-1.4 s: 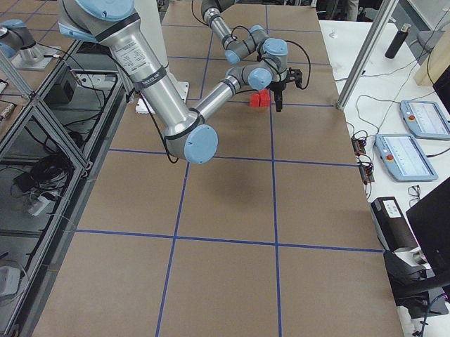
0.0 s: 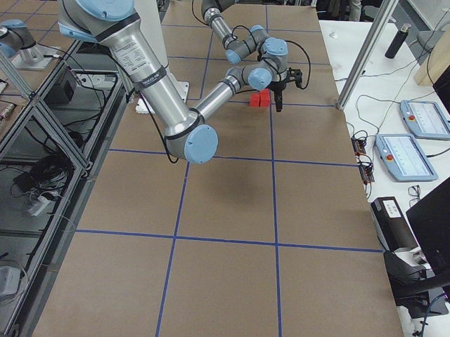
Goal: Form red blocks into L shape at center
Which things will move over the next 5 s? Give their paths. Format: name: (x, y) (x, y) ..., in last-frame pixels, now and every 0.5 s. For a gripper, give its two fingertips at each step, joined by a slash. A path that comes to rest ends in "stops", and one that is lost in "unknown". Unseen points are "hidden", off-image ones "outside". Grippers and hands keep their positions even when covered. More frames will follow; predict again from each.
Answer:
robot's left gripper: (258, 90)/(267, 90) (258, 90)/(267, 90) (258, 90)/(267, 90) (258, 90)/(267, 90) (257, 90)/(267, 90) (255, 76)/(270, 78) (262, 54)/(275, 60) (270, 43)/(277, 51) (269, 18)/(269, 25) outside/(264, 1) outside/(258, 1)
robot's right gripper: (277, 97)/(279, 111) (277, 97)/(279, 111) (277, 98)/(278, 111) (277, 98)/(278, 112) (277, 97)/(278, 111) (280, 96)/(281, 110) (293, 105)/(296, 119) (305, 131)/(310, 148) (299, 171)/(306, 193) (285, 191)/(290, 216) (271, 212)/(276, 238)

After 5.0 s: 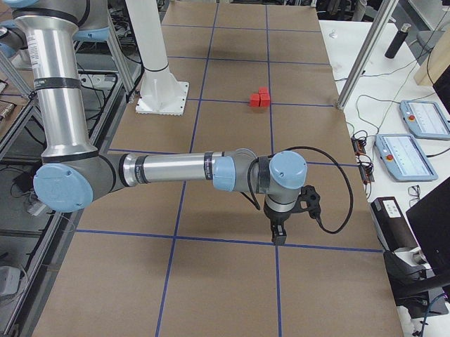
robot's right gripper: (271, 213)/(276, 239) (267, 218)/(270, 245) (262, 219)/(263, 246) (265, 211)/(266, 236) (263, 208)/(264, 233) (264, 205)/(265, 231) (257, 209)/(258, 234) stops

